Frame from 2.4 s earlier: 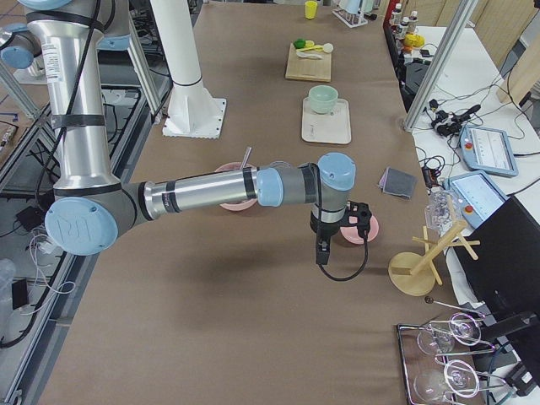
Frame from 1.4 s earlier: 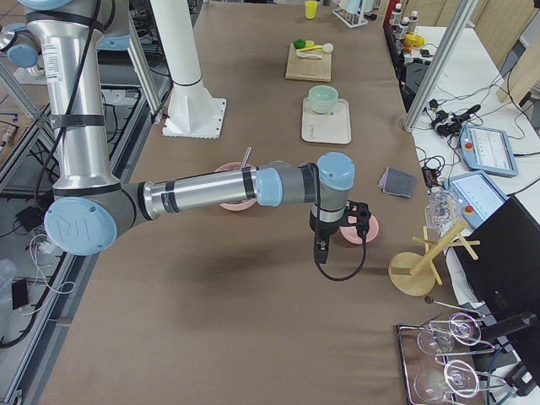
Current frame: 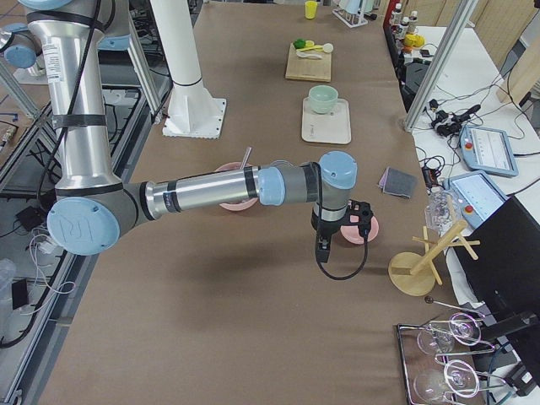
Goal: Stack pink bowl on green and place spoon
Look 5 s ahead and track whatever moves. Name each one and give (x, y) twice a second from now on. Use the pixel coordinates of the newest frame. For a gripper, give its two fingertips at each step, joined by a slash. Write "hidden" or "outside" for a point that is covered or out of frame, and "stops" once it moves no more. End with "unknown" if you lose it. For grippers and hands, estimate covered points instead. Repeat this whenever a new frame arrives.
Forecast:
robot's left gripper: outside/(316, 2) outside/(316, 2) outside/(316, 3) outside/(316, 3) outside/(316, 4) outside/(318, 5) outside/(320, 6) (325, 3)/(321, 10) (324, 6)/(320, 13) stops
robot's right gripper: (322, 232)/(321, 259) (323, 231)/(321, 258) (323, 230)/(321, 257) (323, 230)/(321, 257) (323, 229)/(321, 256) (323, 229)/(322, 256) (326, 226)/(325, 253) (340, 221)/(341, 247) (358, 224)/(358, 248) (358, 221)/(357, 243) (355, 227)/(353, 248)

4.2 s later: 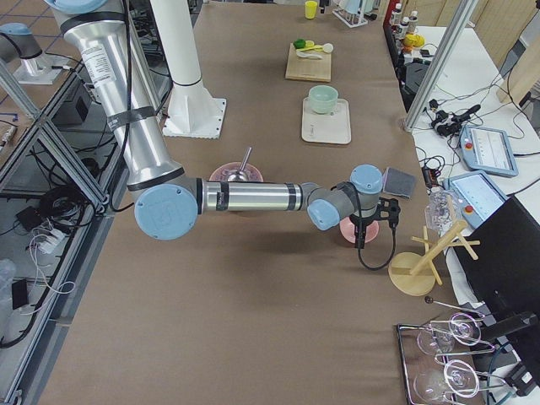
small pink bowl: (359, 228) (359, 228) (360, 227) (361, 218) (366, 170) (361, 138) (346, 120) (340, 111) (337, 104) stops
robot's left gripper: (325, 7)/(320, 14) (326, 7)/(322, 14) (326, 7)/(322, 14) (326, 8)/(322, 15) (326, 8)/(322, 15) (329, 16)/(327, 24) (324, 38)/(323, 46) (316, 51)/(315, 58) (313, 53)/(312, 58) stops
robot's right gripper: (360, 222)/(359, 245) (357, 223)/(355, 246) (355, 230)/(353, 248) (357, 235)/(357, 236) (367, 183)/(367, 184) (351, 143)/(350, 144) (341, 129)/(341, 130) (338, 117)/(338, 118) (337, 113)/(336, 114) stops

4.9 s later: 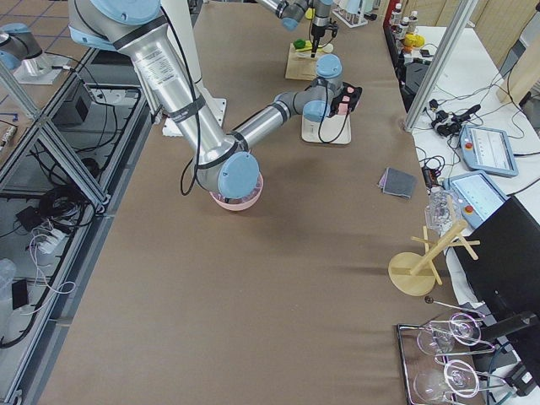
small pink bowl: (335, 102) (333, 96) (332, 91) (329, 89) (326, 87) (324, 88) stops
white spoon: (308, 56) (306, 51) (306, 48) (307, 47) (308, 46) (308, 46) (309, 46) (313, 51) (320, 60) (326, 72) (331, 86)
robot's left gripper: (311, 56)/(311, 58) (311, 51)/(310, 53) (311, 48)/(311, 50) (312, 48)/(312, 49) (312, 48)/(312, 49) (312, 48)/(312, 50) (312, 48)/(312, 50) (317, 50)/(317, 51) (327, 59)/(326, 60) (337, 72)/(337, 73) (334, 79)/(334, 80)
robot's right gripper: (336, 112)/(335, 113) (336, 109)/(336, 110) (328, 98)/(327, 99) (319, 93)/(319, 94) (319, 96)/(319, 97) (320, 97)/(320, 97) (323, 94)/(321, 99) (335, 91)/(328, 108) (346, 111)/(340, 129) (352, 136)/(348, 156) (353, 147)/(351, 168)

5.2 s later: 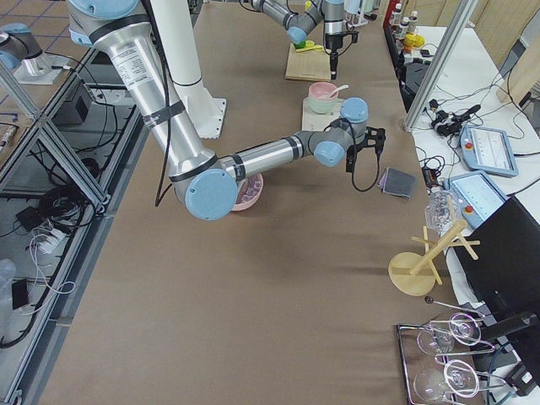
robot's left gripper: (334, 78)/(333, 80) (333, 60)/(332, 65) (341, 27)/(339, 36) (338, 7)/(335, 17) outside/(329, 1) outside/(323, 1) outside/(319, 1) outside/(314, 3) stops
robot's right gripper: (354, 150)/(351, 170) (360, 163)/(359, 183) (352, 208)/(355, 229) (339, 240)/(346, 265) (329, 244)/(336, 272) (320, 232)/(327, 260) (318, 230)/(322, 257) (318, 228)/(323, 255) stops

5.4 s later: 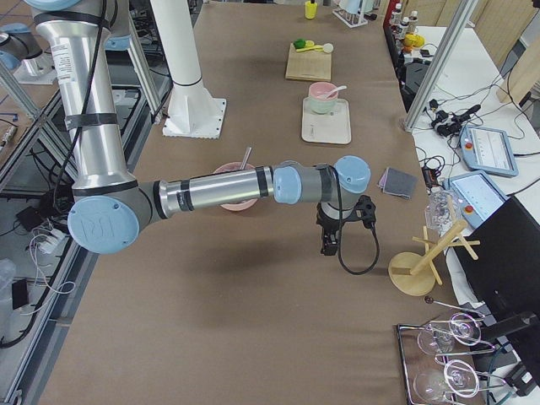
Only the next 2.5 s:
robot's right gripper: (320, 225)/(324, 251) (320, 223)/(324, 249) (319, 220)/(323, 247) (314, 220)/(318, 247) (309, 218)/(311, 245) (307, 219)/(310, 246)

